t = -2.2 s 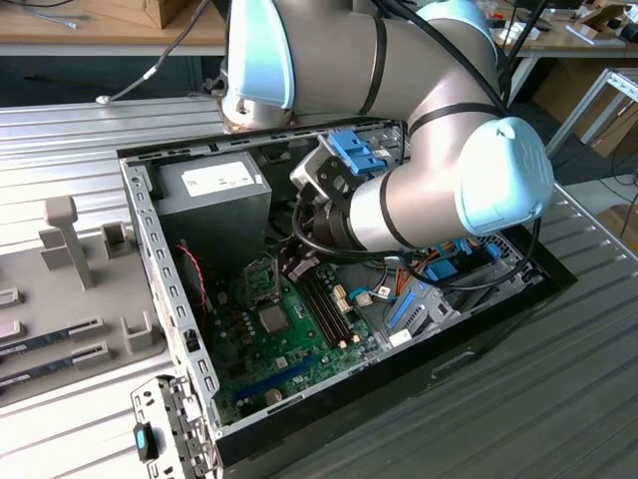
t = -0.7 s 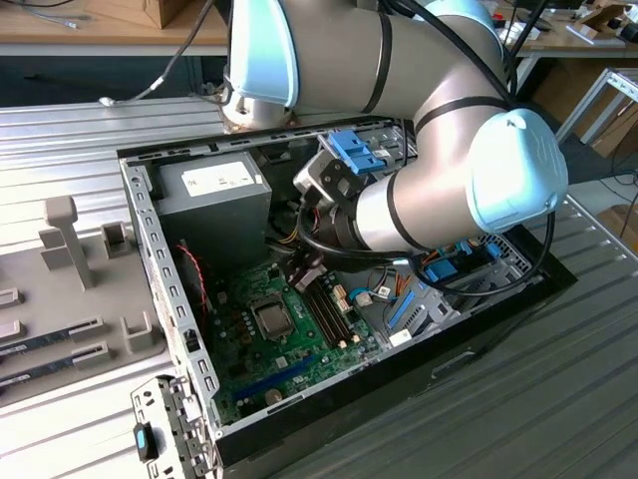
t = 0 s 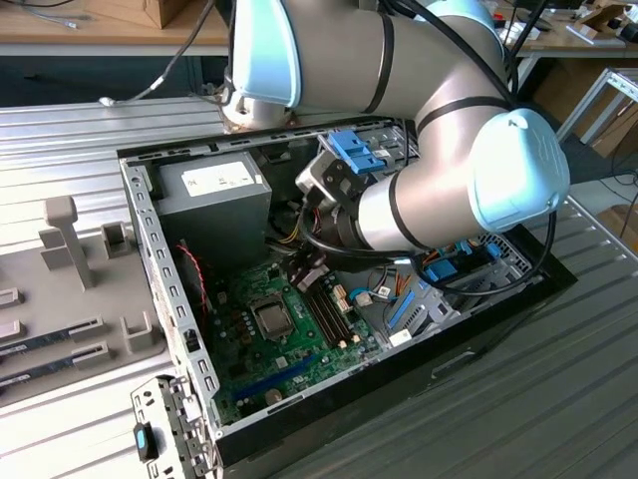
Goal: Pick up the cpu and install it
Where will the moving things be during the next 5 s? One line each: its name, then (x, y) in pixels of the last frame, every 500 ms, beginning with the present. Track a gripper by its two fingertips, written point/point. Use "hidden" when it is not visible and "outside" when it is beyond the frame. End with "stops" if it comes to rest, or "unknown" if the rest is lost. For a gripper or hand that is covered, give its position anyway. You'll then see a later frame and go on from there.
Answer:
gripper: (291, 265)/(291, 265) (304, 261)/(304, 262) (301, 253)/(301, 254) (295, 242)/(295, 242) (291, 237)/(291, 237) (287, 238)/(287, 238) (290, 240)/(290, 240) (294, 252)/(294, 252) (285, 249)/(285, 249) (279, 250)/(279, 251) (281, 254)/(281, 254)

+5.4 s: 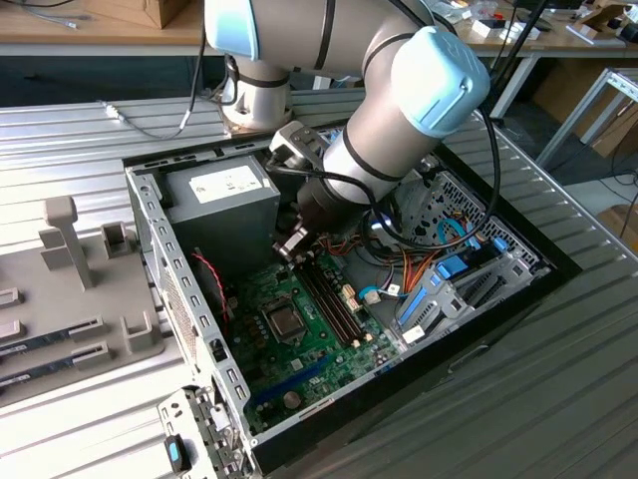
gripper: (283, 258)/(283, 259) (284, 263)/(284, 263) (286, 266)/(286, 267) (287, 265)/(287, 265) (288, 260)/(288, 260) (291, 265)/(290, 266) (296, 277)/(296, 277) (300, 283)/(299, 283) (305, 287)/(305, 287) (307, 291)/(307, 291) (310, 299)/(310, 299)

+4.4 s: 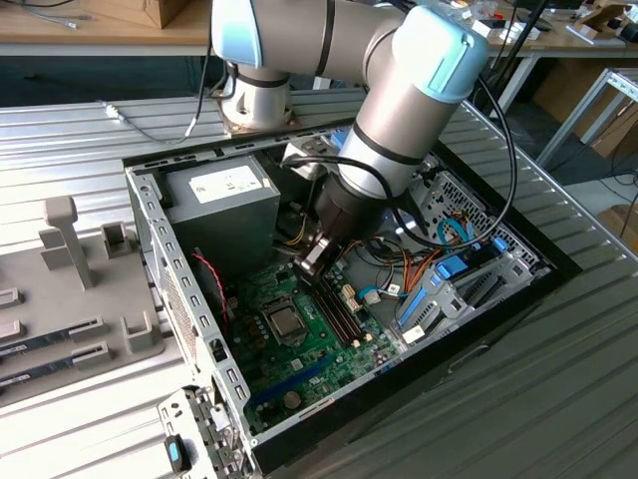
gripper: (306, 290)/(306, 290) (310, 297)/(310, 298) (312, 299)/(312, 299) (312, 304)/(312, 305) (313, 313)/(312, 313) (313, 316)/(312, 317) (312, 315)/(312, 315) (312, 312)/(311, 312) (312, 311)/(312, 311) (315, 313)/(314, 313) (316, 315)/(316, 315)

